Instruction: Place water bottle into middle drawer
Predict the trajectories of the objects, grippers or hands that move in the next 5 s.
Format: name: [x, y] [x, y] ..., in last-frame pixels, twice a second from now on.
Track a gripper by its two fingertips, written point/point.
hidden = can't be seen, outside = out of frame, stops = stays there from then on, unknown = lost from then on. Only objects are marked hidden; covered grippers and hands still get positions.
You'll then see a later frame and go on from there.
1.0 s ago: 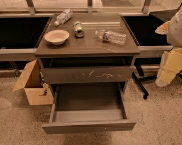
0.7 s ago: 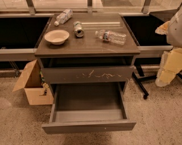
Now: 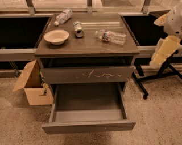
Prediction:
clear water bottle with red-edged label: [111, 37] [111, 37] [111, 37] [111, 37] [111, 37] [111, 37] [111, 37] [110, 37] [107, 37] [102, 34] [97, 34]
robot gripper with yellow fingers: [153, 67]/[150, 63] [146, 61]/[144, 58] [139, 56]/[138, 52] [131, 51]/[130, 47] [120, 47]/[119, 43] [114, 47]/[115, 42] [111, 47]/[112, 40] [110, 45]/[111, 38] [110, 42]/[111, 37] [108, 40]/[110, 32] [105, 41]/[106, 32]

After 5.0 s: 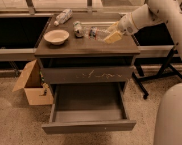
clear water bottle with red-edged label: [97, 34] [96, 37] [93, 47] [90, 61] [88, 76] [88, 79] [90, 88] [93, 98] [96, 105] [100, 105] [102, 105]
robot gripper with yellow fingers: [105, 41]/[106, 32] [104, 44]/[106, 34] [103, 54]/[103, 43] [100, 67]/[100, 55] [98, 82]/[98, 70] [97, 85]/[97, 73] [99, 94]/[98, 83] [101, 104]/[100, 93] [103, 110]/[103, 100] [106, 111]/[107, 102] [107, 110]/[108, 102]

